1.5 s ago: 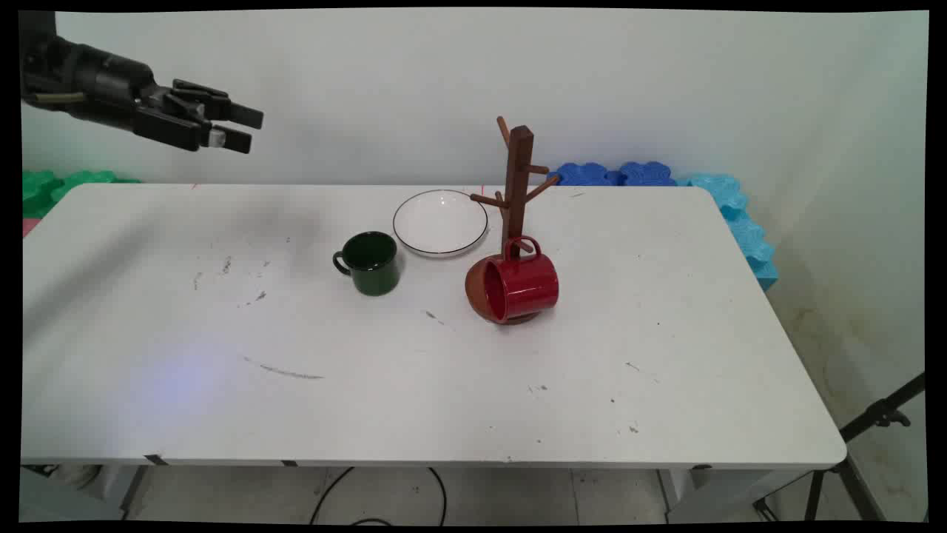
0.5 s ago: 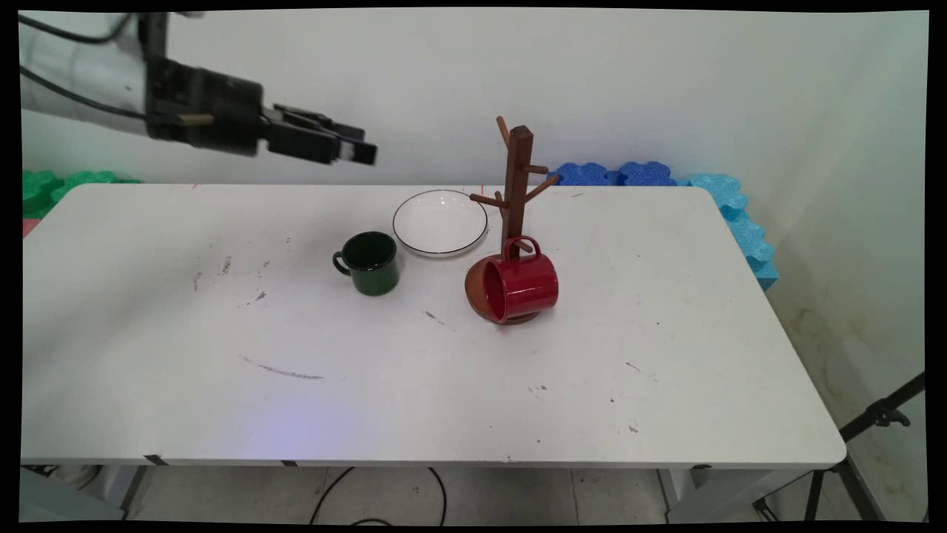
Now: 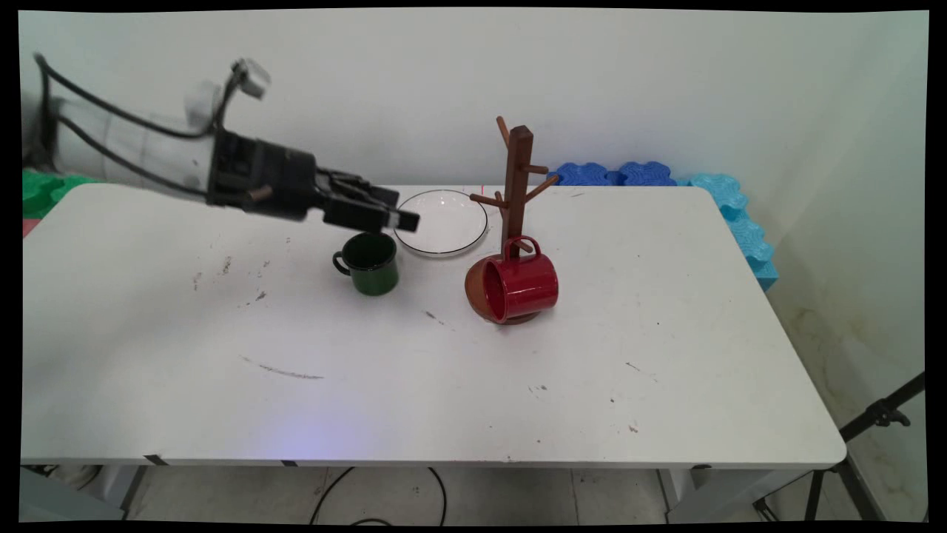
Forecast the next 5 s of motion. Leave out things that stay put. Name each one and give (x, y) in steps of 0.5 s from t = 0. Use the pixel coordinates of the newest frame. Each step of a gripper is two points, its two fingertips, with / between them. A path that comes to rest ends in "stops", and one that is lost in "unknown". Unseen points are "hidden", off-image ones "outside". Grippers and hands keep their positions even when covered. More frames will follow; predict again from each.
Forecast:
robot gripper: (417, 224)/(398, 198) (434, 248)/(413, 222) (452, 273)/(427, 245) (468, 297)/(442, 267) (481, 306)/(453, 275) (496, 311)/(468, 279) (513, 312)/(484, 281) (524, 311)/(495, 280) (534, 309)/(506, 278) (536, 305)/(517, 287) (536, 301)/(527, 292)

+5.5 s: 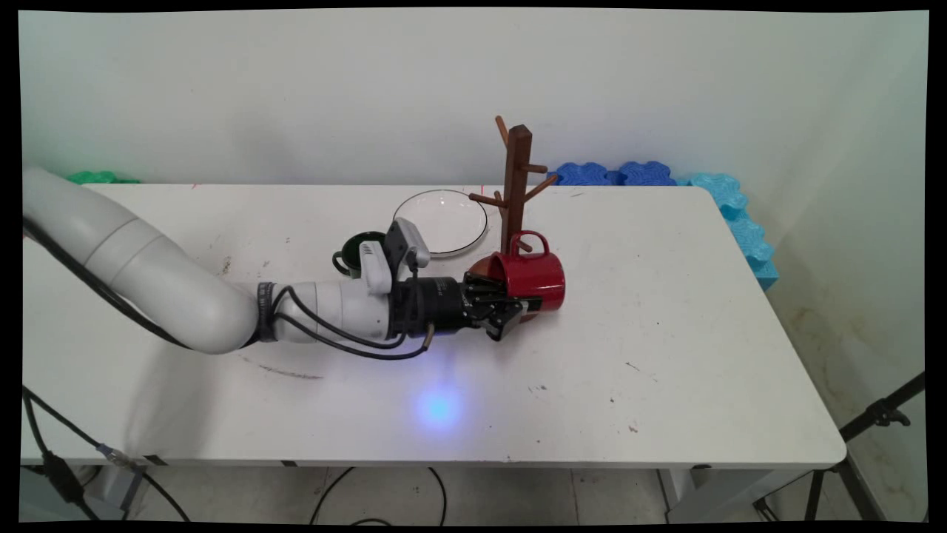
red mug: (527, 280) (531, 281) (527, 275) (518, 258) (500, 235) (474, 211) (436, 203) (387, 213) (350, 229) (336, 254) (340, 276)
robot gripper: (540, 303)/(533, 295) (544, 308)/(537, 299) (540, 303)/(533, 295) (529, 286)/(523, 277) (511, 265)/(506, 256) (481, 239)/(477, 230) (437, 230)/(436, 222) (381, 240)/(382, 232) (340, 258)/(342, 250) (325, 283)/(329, 276) (328, 304)/(332, 297)

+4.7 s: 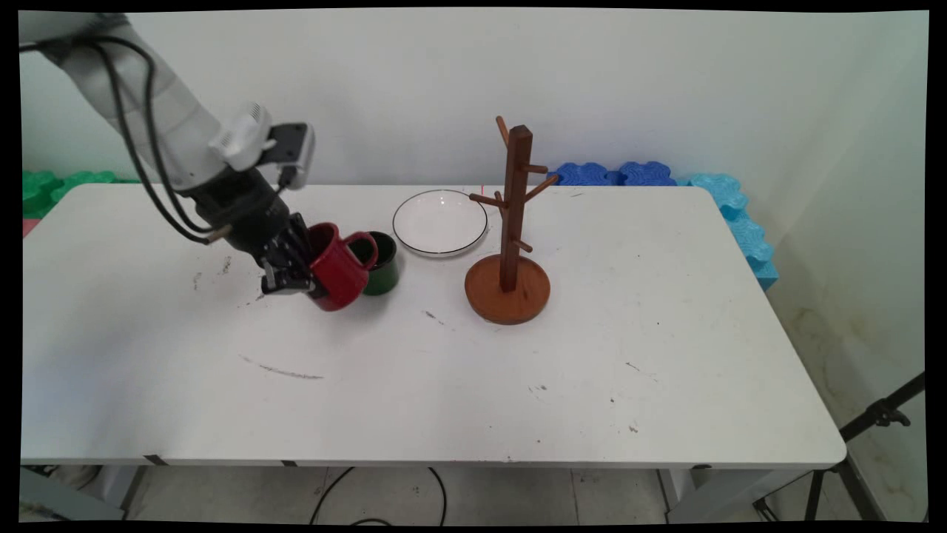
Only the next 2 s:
red mug: (334, 266) (345, 284) (355, 300) (366, 311) (374, 317)
robot gripper: (323, 295)/(327, 287) (332, 313)/(336, 305) (342, 329)/(346, 322) (352, 340)/(357, 332) (358, 346)/(364, 338)

